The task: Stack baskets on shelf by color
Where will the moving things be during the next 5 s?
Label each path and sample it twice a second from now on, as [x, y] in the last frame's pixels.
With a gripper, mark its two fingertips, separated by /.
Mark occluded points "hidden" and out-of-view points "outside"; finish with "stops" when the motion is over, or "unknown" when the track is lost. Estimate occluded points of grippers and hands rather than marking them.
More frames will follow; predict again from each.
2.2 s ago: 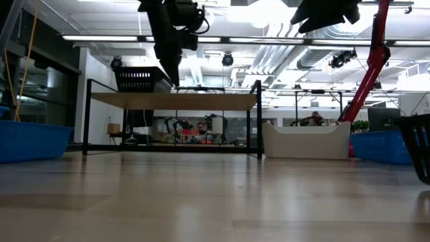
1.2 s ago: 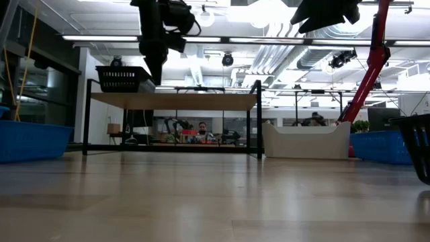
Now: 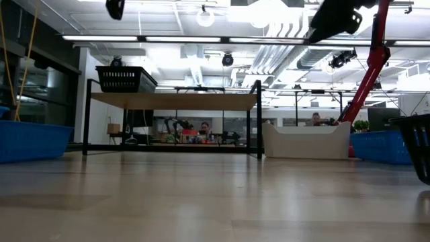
black plastic basket: [426, 148] [426, 148] [424, 148] [422, 148] [412, 145] [369, 102] [256, 7] [238, 11] [212, 2] [217, 3] [223, 13]
robot's left gripper: outside outside [128, 4]/[128, 4] [131, 21]/[131, 21] [129, 11]/[129, 11] [107, 4]/[107, 4] [88, 8]/[88, 8] [94, 7]/[94, 7] outside outside [180, 11]/[194, 7]
robot's right gripper: [315, 27]/[312, 41] outside/[410, 87] outside/[429, 137] outside outside [357, 74]/[357, 75] outside [248, 3]/[248, 3] outside outside [249, 3]/[249, 3]

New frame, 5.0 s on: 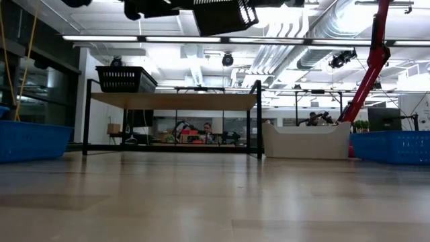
black plastic basket: [223, 13] [216, 17] [215, 16] [209, 16] [194, 11] [169, 8] [150, 21] [132, 34] [121, 49] [124, 64] [126, 70]
robot's left gripper: [180, 11]/[194, 7] [189, 16]/[201, 8] [182, 23]/[191, 19] [186, 21]/[186, 21] [172, 16]/[172, 16] outside outside [129, 23]/[129, 23] [129, 38]/[129, 38] [138, 54]/[138, 54] [144, 54]/[141, 55]
robot's right gripper: [249, 3]/[249, 3] [241, 10]/[241, 10] [241, 5]/[241, 5] [241, 5]/[247, 7] outside outside outside outside/[267, 1] outside/[267, 4] [255, 3]/[268, 8] [255, 4]/[269, 8]

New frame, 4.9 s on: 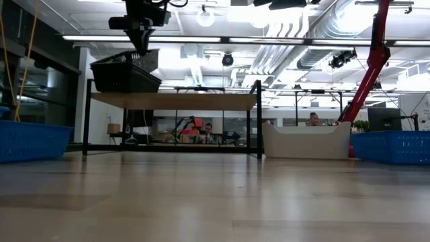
black plastic basket: [126, 69] [126, 75] [126, 75] [126, 75] [120, 75] stops
robot's left gripper: [143, 55]/[142, 55] [147, 51]/[142, 53] [169, 42]/[169, 42] [169, 81]/[169, 81] [157, 82]/[157, 82] [166, 56]/[166, 56] outside outside outside stops
robot's right gripper: [255, 3]/[269, 8] [254, 10]/[267, 13] [255, 18]/[268, 21] [254, 17]/[267, 21] [254, 17]/[267, 21] [258, 17]/[270, 20] [264, 12]/[268, 22] [268, 9]/[270, 20] [379, 89]/[379, 96] [407, 137]/[405, 131] [408, 137]/[408, 134]

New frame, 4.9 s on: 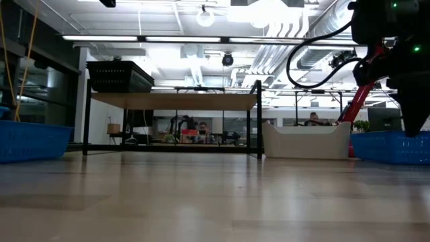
blue plastic basket: [395, 147] [395, 147] [396, 148] [411, 124] [361, 44] [263, 44] [202, 52] [197, 68] [187, 73] [180, 77] [179, 79]
robot's right gripper: [409, 137]/[409, 133] [410, 141]/[411, 137] [416, 148]/[416, 143] [410, 115]/[410, 115] outside outside [206, 59]/[206, 59] [198, 62]/[198, 62] [186, 71]/[186, 71] [176, 62]/[179, 62] [205, 44]/[206, 45]

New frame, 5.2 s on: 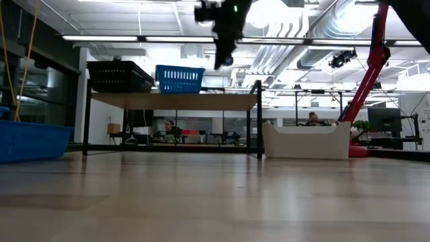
blue plastic basket: [179, 79] [179, 79] [173, 79] [167, 79] stops
robot's left gripper: outside outside outside outside outside outside outside [101, 51]/[95, 32] [61, 111]/[70, 106] [54, 130]/[67, 129] [50, 140]/[59, 141]
robot's right gripper: [217, 70]/[217, 70] [211, 75]/[211, 75] [200, 70]/[200, 70] [190, 65]/[190, 65] [223, 53]/[223, 53] [272, 44]/[272, 44] [286, 24]/[286, 24] [285, 26]/[285, 26] stops

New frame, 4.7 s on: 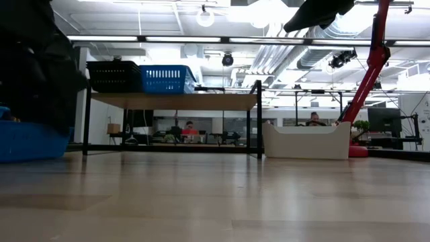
blue plastic basket: [28, 142] [37, 123] [67, 68] [122, 43] [164, 27] [166, 34] [169, 48] [170, 59] [170, 63] stops
robot's left gripper: [51, 135]/[65, 136] [58, 140]/[59, 140] [102, 69]/[102, 69] outside [196, 20]/[196, 20] [188, 24]/[188, 24] [195, 39]/[195, 39] [194, 51]/[194, 51] [194, 52]/[195, 53] [187, 43]/[195, 45] [158, 5]/[158, 5]
robot's right gripper: [286, 29]/[286, 29] [286, 29]/[286, 29] [286, 29]/[286, 29] [286, 29]/[286, 29] [282, 33]/[282, 33] [279, 40]/[279, 40] [279, 40]/[279, 40] [279, 40]/[279, 40] [279, 40]/[279, 40] [279, 40]/[279, 40] [255, 19]/[255, 19]

